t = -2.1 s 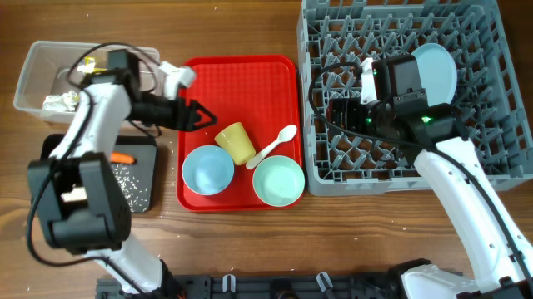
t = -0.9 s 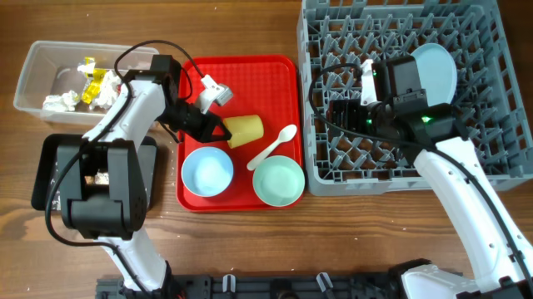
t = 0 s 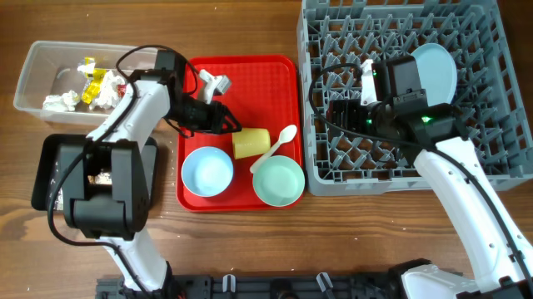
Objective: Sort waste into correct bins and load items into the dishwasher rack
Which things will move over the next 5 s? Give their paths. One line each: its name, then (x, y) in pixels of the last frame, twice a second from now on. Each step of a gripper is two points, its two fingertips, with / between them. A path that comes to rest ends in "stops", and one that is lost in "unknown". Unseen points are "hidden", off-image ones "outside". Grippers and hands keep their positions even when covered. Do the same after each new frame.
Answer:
yellow cup: (251, 143) (252, 143) (252, 140) (243, 117) (261, 86) (272, 89) (283, 91) (291, 93) stops
robot's left gripper: (234, 128)/(241, 128) (236, 140)/(243, 139) (255, 140)/(255, 140) (243, 107)/(243, 107) (255, 83)/(255, 83) (263, 77)/(263, 77) (285, 89)/(285, 89) stops
robot's right gripper: (328, 115)/(370, 113) (328, 116)/(370, 113) (328, 116)/(370, 113) (310, 123)/(346, 113) (289, 128)/(311, 102) (306, 119)/(315, 84) (322, 110)/(332, 78) (312, 116)/(311, 78) (295, 117)/(293, 79) (283, 116)/(283, 82) (282, 111)/(283, 83)

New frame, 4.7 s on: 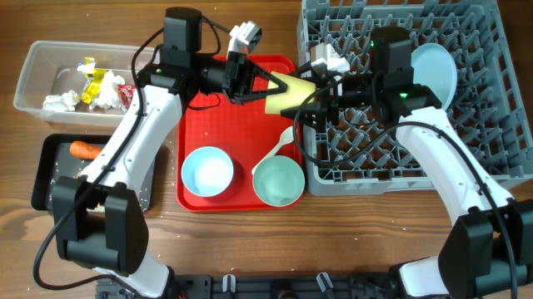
yellow cup: (291, 94) (289, 94) (288, 95) (293, 92) (315, 75) (350, 55) (385, 61) (379, 89) (376, 92) stops
robot's left gripper: (285, 89)/(285, 88) (285, 89)/(285, 88) (285, 89)/(285, 88) (284, 89)/(283, 85) (268, 80)/(267, 76) (268, 79)/(267, 75) (268, 79)/(267, 75) (268, 79)/(268, 76) (270, 80)/(269, 77) (269, 80)/(269, 77) (223, 125)/(231, 121)
robot's right gripper: (282, 113)/(283, 81) (281, 110)/(282, 83) (282, 110)/(282, 83) (283, 110)/(283, 83) (309, 88)/(315, 67) (346, 53)/(371, 48) (373, 70)/(404, 72) (366, 88)/(395, 88) (361, 92)/(392, 91) (358, 80)/(399, 78) (349, 82)/(391, 79)

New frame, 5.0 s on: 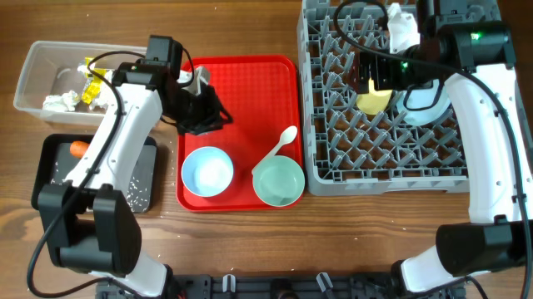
green bowl: (278, 181) (280, 183) (281, 184) (282, 156) (279, 133) (280, 134) (287, 136) (293, 137) (292, 135) (290, 136) (288, 137)
robot's left gripper: (223, 125)/(231, 121) (244, 168)/(261, 169) (257, 189)/(259, 189) (254, 160)/(254, 160) (254, 137)/(254, 137) (248, 139)/(248, 139) (265, 144)/(265, 144) (268, 146)/(268, 146) (266, 143)/(266, 143) (262, 141)/(262, 141) (261, 140)/(262, 140)
robot's right gripper: (349, 82)/(391, 79) (350, 99)/(391, 98) (350, 101)/(391, 100) (343, 100)/(382, 97) (296, 120)/(333, 103) (294, 127)/(320, 117) (302, 126)/(310, 122) (301, 120)/(314, 114) (305, 114)/(315, 110) (308, 120)/(318, 115) (308, 120)/(318, 116)

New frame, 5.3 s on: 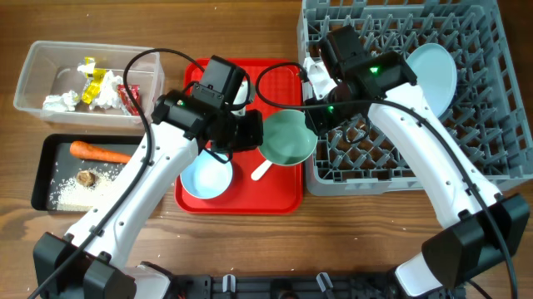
green bowl: (287, 137) (286, 137) (285, 133) (292, 89) (328, 27) hidden (347, 39) (346, 40) stops
robot's left gripper: (260, 140)/(260, 140) (258, 140)/(258, 140) (258, 140)/(258, 140) (236, 136)/(256, 131) (204, 126)/(242, 111) stops
robot's right gripper: (309, 124)/(320, 120) (304, 124)/(314, 120) (306, 127)/(307, 126) (315, 98)/(315, 98) outside (378, 1)/(379, 1) (362, 23)/(368, 17) (336, 48)/(357, 21) (334, 40)/(369, 22) (369, 17)/(369, 17) (354, 46)/(354, 46)

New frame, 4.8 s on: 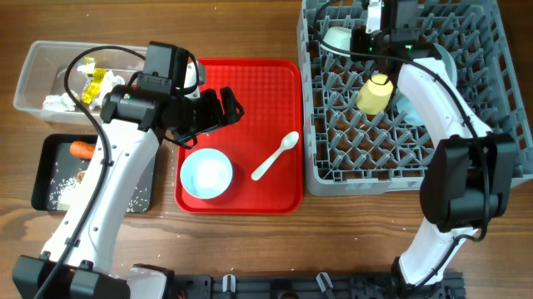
green bowl: (345, 42) (344, 42) (337, 51) stops
light blue bowl: (207, 174) (207, 174) (207, 174) (207, 174) (207, 174) (207, 174) (217, 164) (234, 148) (241, 143) (242, 146) (243, 148)
robot's left gripper: (204, 125)/(242, 111) (204, 125)/(242, 111) (204, 125)/(242, 111) (205, 123)/(242, 109) (166, 160)/(189, 148) (174, 187)/(191, 176) (184, 182)/(184, 182) (214, 151)/(214, 151) (218, 151)/(219, 151) (220, 154)/(220, 154) (221, 159)/(221, 158)
robot's right gripper: (358, 38)/(359, 38) (353, 32)/(353, 32) (350, 37)/(351, 37) (345, 76)/(366, 74) (340, 97)/(363, 96) (340, 100)/(362, 99) (339, 100)/(363, 99) (302, 119)/(320, 113) (265, 133)/(286, 123) (258, 136)/(262, 133) (252, 132)/(259, 128)

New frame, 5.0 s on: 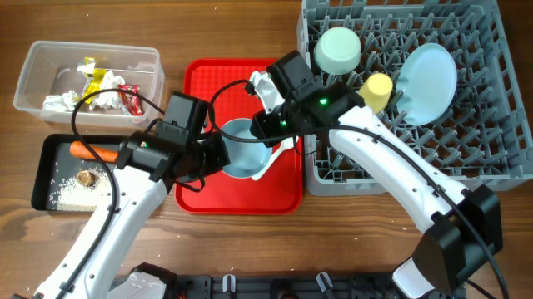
light blue bowl: (243, 148) (245, 148) (298, 105) hidden (403, 133) hidden hidden hidden (356, 136) (353, 135) (350, 134)
robot's left gripper: (221, 159)/(221, 158) (221, 159)/(222, 158) (199, 144)/(226, 130) (184, 146)/(220, 124) (184, 146)/(220, 124) (184, 146)/(220, 124) (184, 146)/(220, 124) (184, 146)/(220, 124) (184, 146)/(220, 124) (184, 146)/(220, 124) (132, 144)/(164, 113)
robot's right gripper: (252, 132)/(259, 128) (262, 133)/(263, 133) (285, 107)/(285, 107) (431, 107)/(431, 107) (439, 132)/(440, 133) (405, 130)/(405, 130) (398, 117)/(398, 117) (389, 109)/(390, 109) (359, 105)/(363, 103) (309, 118)/(328, 107) (244, 136)/(262, 134)

